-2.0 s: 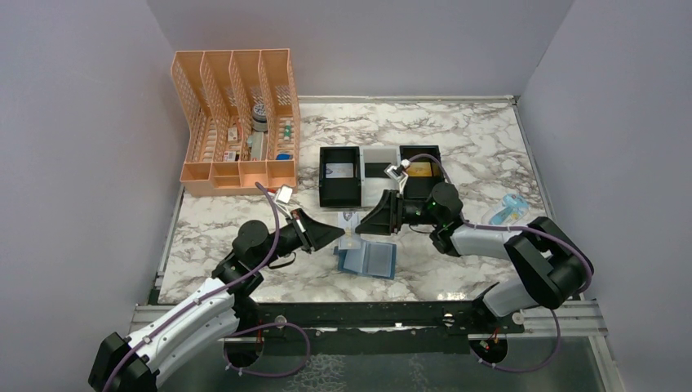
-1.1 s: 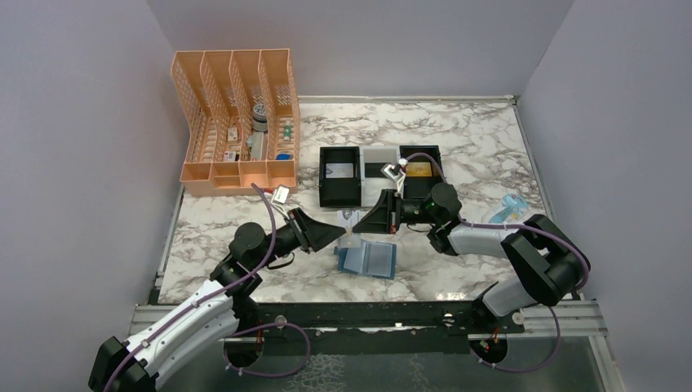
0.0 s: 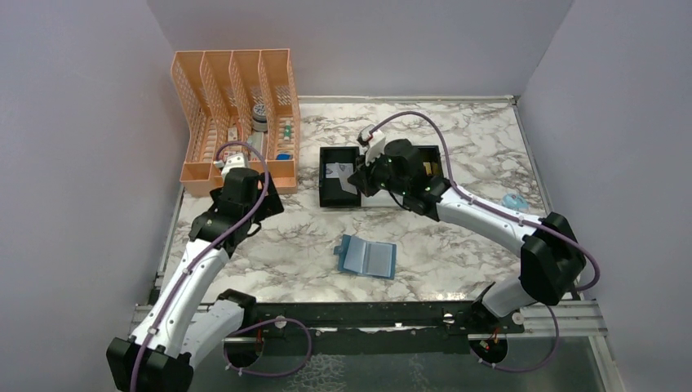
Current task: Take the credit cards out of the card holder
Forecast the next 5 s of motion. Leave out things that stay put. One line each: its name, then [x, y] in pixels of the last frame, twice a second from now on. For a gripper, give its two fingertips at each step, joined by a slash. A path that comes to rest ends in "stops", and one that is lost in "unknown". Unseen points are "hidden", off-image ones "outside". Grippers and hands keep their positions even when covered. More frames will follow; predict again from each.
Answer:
robot's right gripper: [349, 179]/[350, 178] [343, 172]/[344, 171] [340, 164]/[340, 163] [340, 165]/[341, 164] [340, 165]/[340, 164] [338, 168]/[338, 166] [339, 175]/[340, 172] [339, 178]/[340, 168] [339, 180]/[342, 163] [336, 157]/[358, 136] [375, 201]/[399, 197]

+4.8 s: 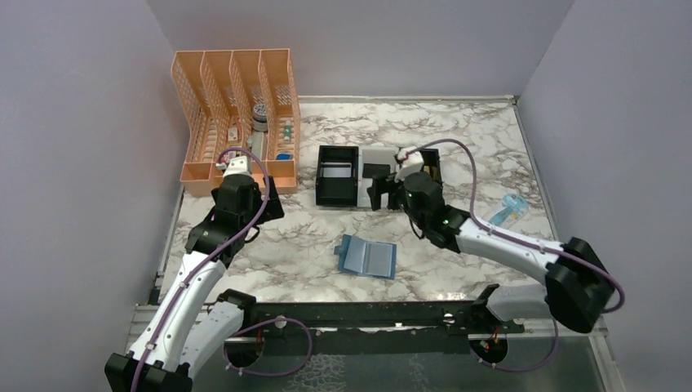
robot's left gripper: [245, 208]/[278, 201] [291, 217]/[317, 217] [322, 240]/[344, 245] [332, 250]/[351, 255] [336, 255]/[347, 258] [339, 259]/[343, 260] [337, 262]/[340, 263] [334, 254]/[346, 257] [340, 260]/[352, 263] [342, 266]/[349, 268] [343, 267]/[348, 268]
robot's right gripper: [368, 188]/[396, 180] [380, 236]/[396, 239] [380, 249]/[393, 252] [381, 251]/[391, 254] [380, 252]/[390, 254] [378, 251]/[387, 253] [385, 247]/[395, 249] [382, 251]/[392, 253] [379, 251]/[388, 253] [382, 250]/[392, 252] [384, 251]/[393, 253]

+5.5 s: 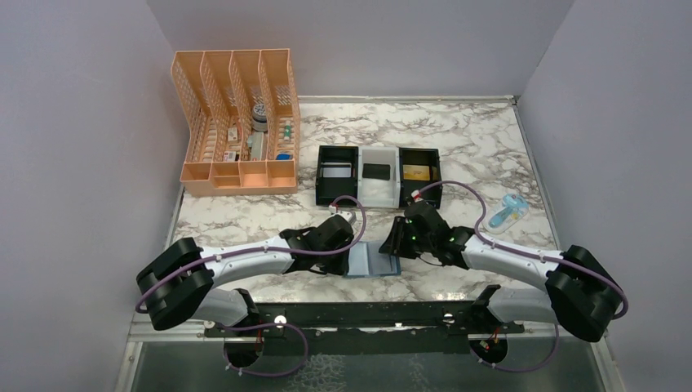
black credit card: hidden [383, 259] [382, 259] [382, 260] [382, 259] [382, 259] [382, 259] [376, 258] [369, 258] [362, 260] [356, 261]
robot's right gripper: [381, 249]/[389, 251] [372, 249]/[380, 251] [354, 254]/[361, 256] [349, 245]/[358, 247] [370, 236]/[385, 238] [379, 245]/[394, 247] [377, 249]/[391, 250] [368, 248]/[380, 250] [362, 246]/[373, 248] [354, 247]/[364, 248] [349, 251]/[358, 253]

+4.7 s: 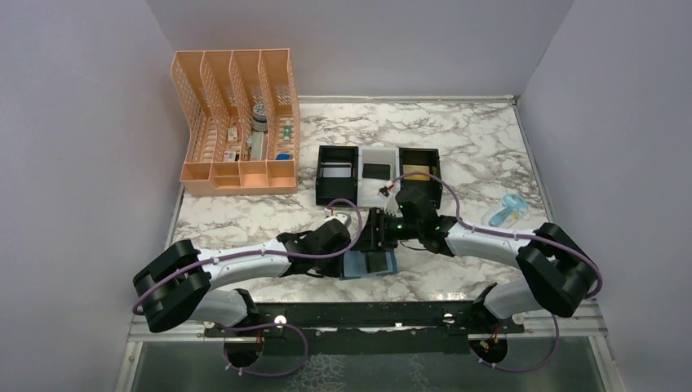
robot's left gripper: [340, 270]/[343, 271] [336, 269]/[341, 269] [333, 264]/[344, 266] [344, 259]/[354, 261] [346, 262]/[354, 264] [345, 264]/[351, 265] stops
robot's right gripper: [351, 248]/[361, 250] [350, 250]/[359, 253] [354, 246]/[367, 249] [361, 250]/[373, 252] [361, 251]/[368, 253] [359, 256]/[364, 256] stops

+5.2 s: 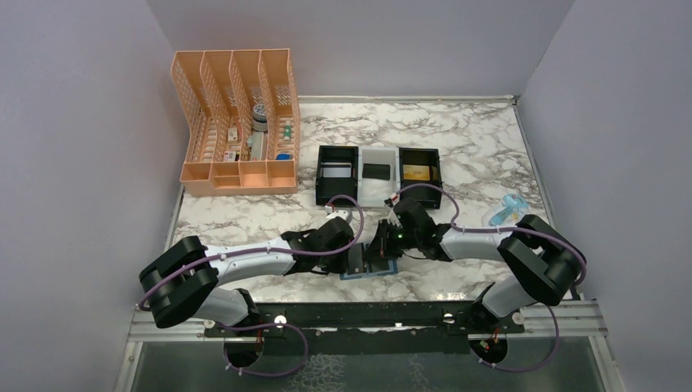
robot's left gripper: [344, 266]/[348, 267] [344, 266]/[348, 267] [343, 266]/[348, 266] [351, 260]/[359, 261] [352, 265]/[358, 265] [350, 265]/[354, 266] [349, 265]/[353, 266] [349, 265]/[353, 266] [344, 265]/[350, 266] [355, 259]/[363, 261] [353, 264]/[357, 265]

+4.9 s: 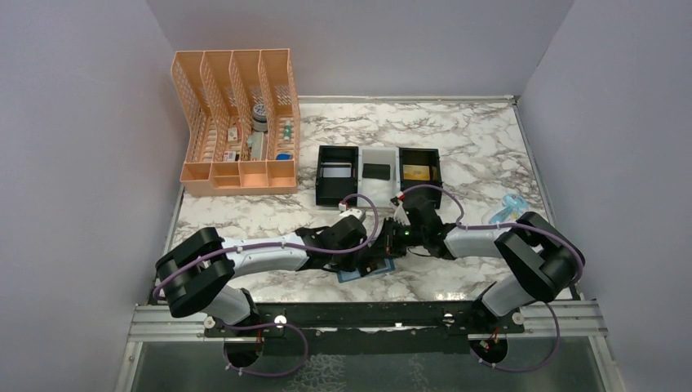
black credit card: [368, 260] [369, 262] [370, 258] [375, 236] [382, 207] [389, 178] hidden hidden hidden hidden hidden
robot's left gripper: [353, 264]/[357, 265] [353, 264]/[356, 265] [353, 264]/[356, 265] [349, 259]/[355, 261] [331, 246]/[357, 253] [293, 212]/[324, 213] [270, 211]/[303, 211] stops
robot's right gripper: [366, 255]/[368, 255] [364, 258]/[366, 258] [365, 259]/[366, 259] [377, 235]/[378, 235] [385, 210]/[386, 209] [392, 178]/[393, 178] [394, 162]/[395, 161] [383, 161]/[384, 160] [375, 163]/[375, 162] [374, 169]/[375, 167] [374, 174]/[375, 169]

